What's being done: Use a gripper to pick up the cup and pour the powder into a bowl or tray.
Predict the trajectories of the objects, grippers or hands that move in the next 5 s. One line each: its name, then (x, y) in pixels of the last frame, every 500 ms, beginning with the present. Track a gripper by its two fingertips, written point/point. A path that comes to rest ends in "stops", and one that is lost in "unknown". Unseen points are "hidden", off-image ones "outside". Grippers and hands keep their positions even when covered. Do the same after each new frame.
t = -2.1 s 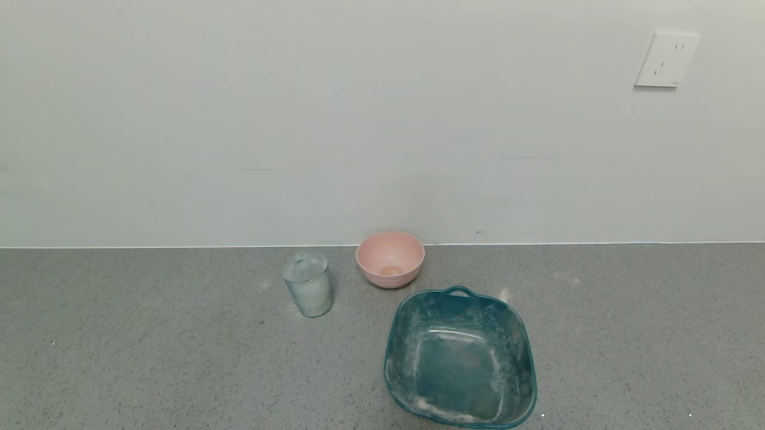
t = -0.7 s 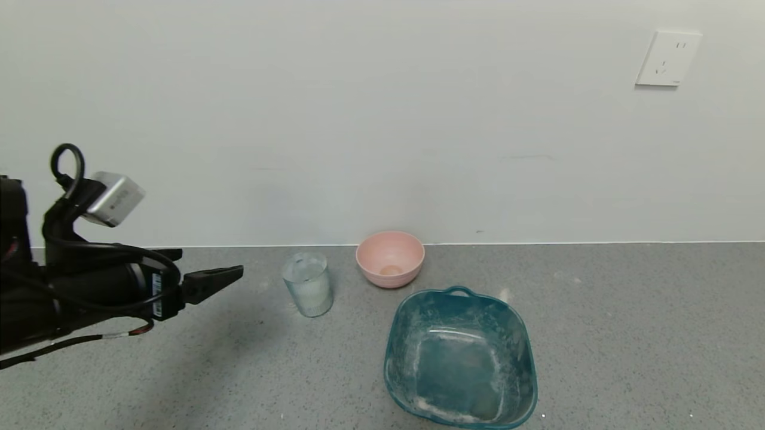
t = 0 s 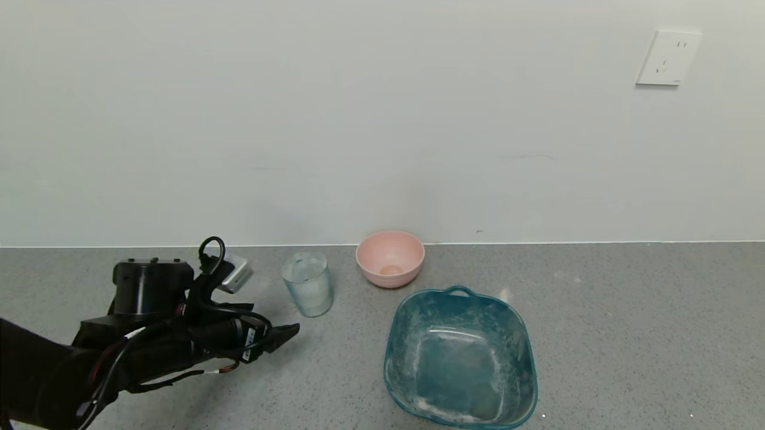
robot's left gripper: (246, 305)/(292, 324) (266, 304)/(309, 322) (275, 299)/(316, 317) (280, 295)/(321, 311) (285, 289)/(325, 303) (289, 282)/(329, 296) (290, 282)/(330, 296) (290, 279)/(330, 291) (293, 281)/(332, 294) stops

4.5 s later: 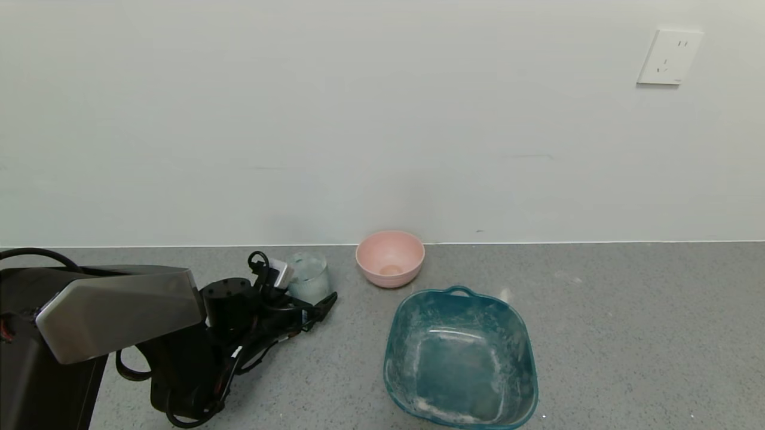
translucent cup: (308, 284) (310, 284) (311, 283) (312, 281) (311, 248) (314, 218) (331, 210) (341, 210) (346, 211) hidden hidden
robot's left gripper: (294, 281)/(333, 294) (299, 281)/(329, 290) (299, 282)/(329, 291) (300, 281)/(330, 290) (294, 261)/(326, 270) (300, 223)/(335, 233) (310, 206)/(345, 221) (321, 204)/(353, 224) (320, 206)/(349, 229) (320, 209)/(345, 234) (326, 209)/(348, 236)

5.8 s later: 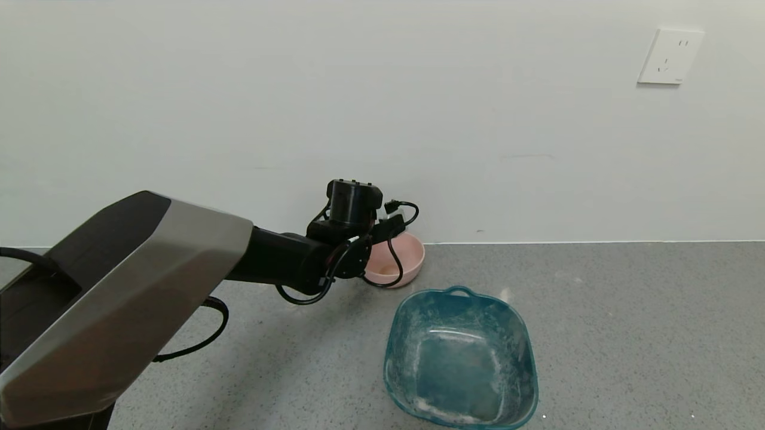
robot's left gripper: (339, 206)/(351, 238) (338, 206)/(345, 239) (340, 204)/(343, 237) (346, 201)/(345, 235) (352, 194)/(348, 227) (355, 198)/(350, 231) (357, 199)/(350, 232) (356, 205)/(347, 237) stops

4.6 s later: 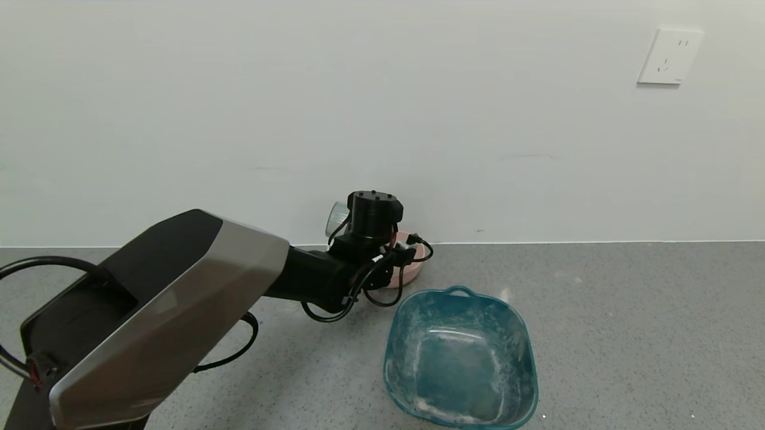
translucent cup: (360, 231) (361, 232) (361, 234) (358, 230) (355, 216) (352, 213) (343, 219) (328, 223) (311, 232) (298, 233) (290, 235)
robot's left gripper: (356, 205)/(346, 237) (357, 207)/(347, 239) (356, 208)/(347, 240) (355, 205)/(345, 238) (351, 193)/(345, 226) (344, 192)/(346, 225) (333, 202)/(342, 235) (308, 213)/(329, 244) (285, 227)/(319, 250) (275, 234)/(313, 248) (274, 243)/(312, 251)

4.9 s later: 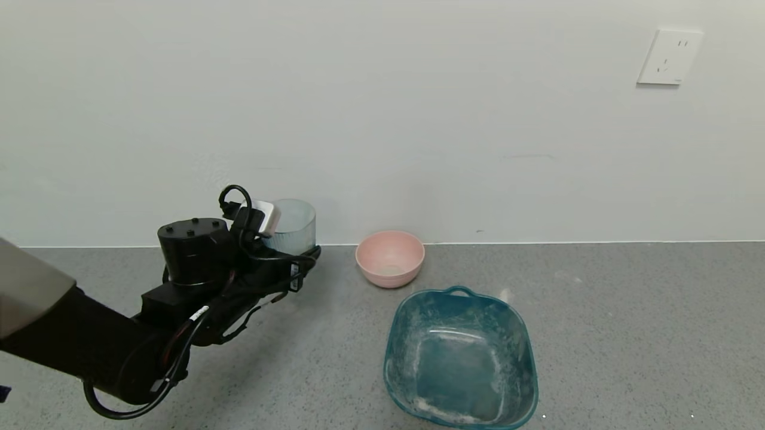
translucent cup: (290, 233) (289, 245) (292, 258) (296, 271) (296, 277) stops
robot's left gripper: (274, 239)/(312, 248) (274, 250)/(310, 255) (277, 263)/(311, 266) (282, 273)/(314, 276) (284, 278)/(316, 280) (283, 280)/(315, 282) (279, 280)/(319, 283) (272, 284)/(316, 287) (244, 282)/(296, 287) (174, 275)/(242, 284) (42, 313)/(136, 332)

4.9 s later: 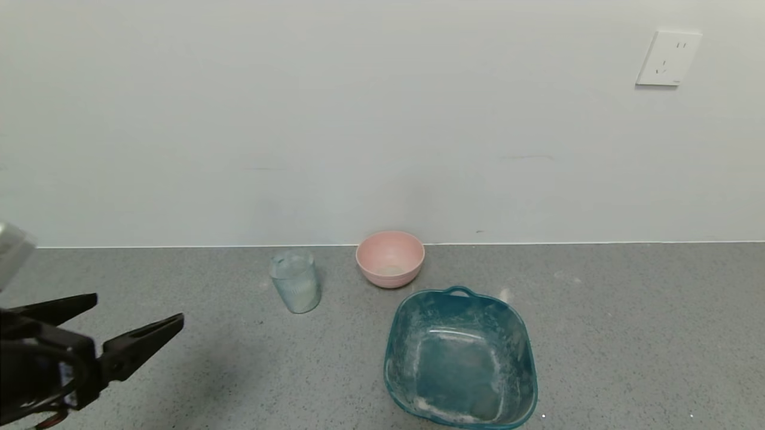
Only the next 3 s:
robot's left gripper: (84, 299)/(170, 315) outside/(26, 409) outside outside outside outside outside

